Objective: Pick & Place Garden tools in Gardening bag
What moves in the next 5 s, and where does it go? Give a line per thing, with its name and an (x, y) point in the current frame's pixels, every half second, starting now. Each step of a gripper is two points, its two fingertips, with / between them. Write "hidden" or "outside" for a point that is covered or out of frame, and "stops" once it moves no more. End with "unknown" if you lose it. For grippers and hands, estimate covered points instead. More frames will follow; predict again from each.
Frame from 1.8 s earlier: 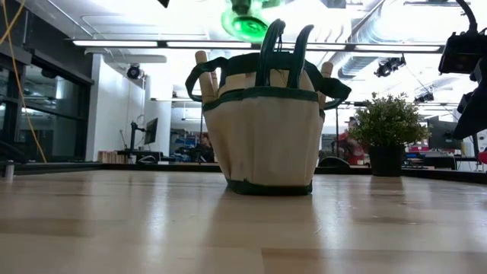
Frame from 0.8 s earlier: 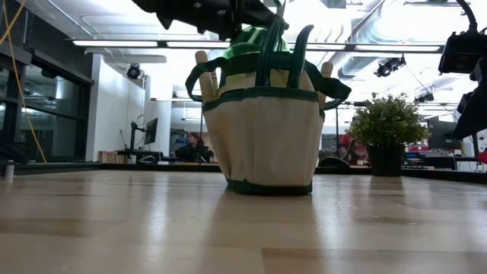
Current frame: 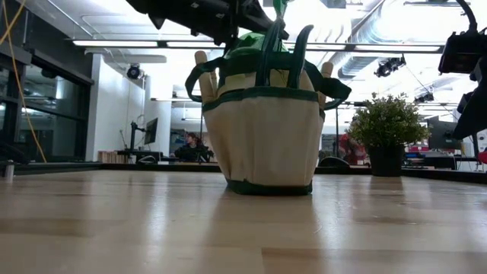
green spray bottle: (263, 48) (277, 65) (291, 82) (300, 93) (300, 93) (299, 94) (297, 94) (294, 94) (288, 79) (283, 77) hidden
robot's left gripper: (281, 55)/(286, 39) (280, 57)/(286, 36) (289, 41)/(298, 7) (290, 43)/(288, 24) (300, 62)/(299, 53) (305, 74)/(301, 56) (301, 77)/(299, 64) (297, 69)/(296, 66) (292, 43)/(292, 38) (287, 48)/(287, 43) (264, 47)/(263, 42)

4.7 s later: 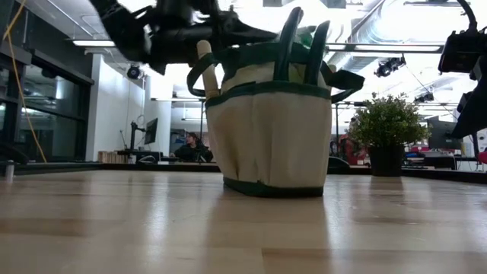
beige and green gardening bag: (271, 119) (270, 119) (270, 120) (269, 120) (269, 120) (270, 120) (269, 122) (262, 120) (258, 118) stops
robot's left gripper: (277, 44)/(277, 39) (261, 61)/(260, 55) (263, 67)/(260, 50) (264, 48)/(257, 19) (276, 69)/(276, 57) (283, 80)/(281, 70) (279, 81)/(278, 76) (274, 39)/(272, 36) (270, 66)/(267, 60) (277, 55)/(273, 38) (266, 33)/(264, 21)

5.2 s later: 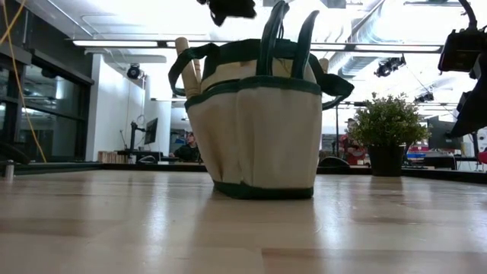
robot's left gripper: (256, 16)/(255, 8) outside outside outside outside outside (181, 32)/(181, 32) (170, 57)/(170, 57) (163, 67)/(163, 67) (161, 67)/(161, 67) (154, 65)/(154, 65)
robot's right gripper: (459, 120)/(453, 133) (454, 120)/(445, 130) (482, 83)/(469, 110) outside (477, 76)/outside outside outside outside outside outside outside

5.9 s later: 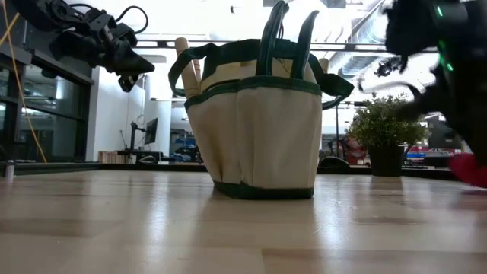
red gardening gloves: (476, 170) (387, 63) (285, 25) (247, 22) (254, 31) (254, 28) (247, 15) (247, 13) (253, 50) hidden hidden
robot's right gripper: outside (376, 60)/(379, 62) (269, 6)/(271, 9) outside (262, 33)/(263, 36) (243, 6)/(244, 8) outside outside (248, 37)/(249, 40) (251, 73)/(253, 77) (257, 54)/(264, 66)

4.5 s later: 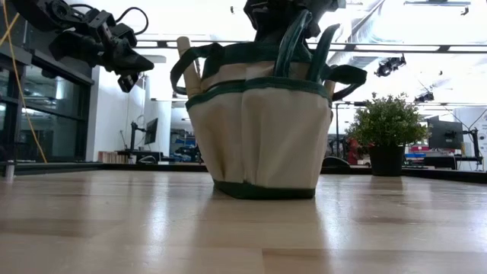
beige and green gardening bag: (263, 119) (265, 118) (267, 117) (269, 116) (269, 116) (269, 116) (269, 116) (320, 113) (340, 116) stops
robot's right gripper: (251, 73)/(253, 77) (257, 54)/(264, 66) (264, 48)/(271, 60) (254, 38)/(274, 66) outside/(255, 36) outside/(272, 17) (259, 37)/(267, 69) (356, 79)/(354, 84) (412, 101)/(405, 104) (384, 108)/(377, 112) (381, 57)/(375, 67)

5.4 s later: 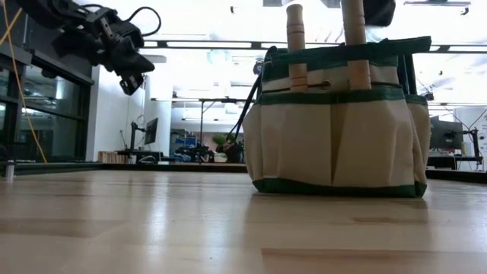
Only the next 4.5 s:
robot's left gripper: (154, 66)/(154, 66) (141, 40)/(141, 40) (106, 20)/(106, 20) (120, 39)/(120, 39) (147, 69)/(147, 69) (145, 73)/(145, 73) (148, 71)/(148, 71) stops
robot's right gripper: (354, 27)/(355, 37) (365, 5)/(366, 11) (411, 22)/(411, 22) (430, 57)/(430, 57) (428, 76)/(428, 76) (427, 89)/(427, 89) (421, 86)/(421, 86) (419, 77)/(419, 77) (433, 44)/(433, 44) (424, 6)/(424, 6)

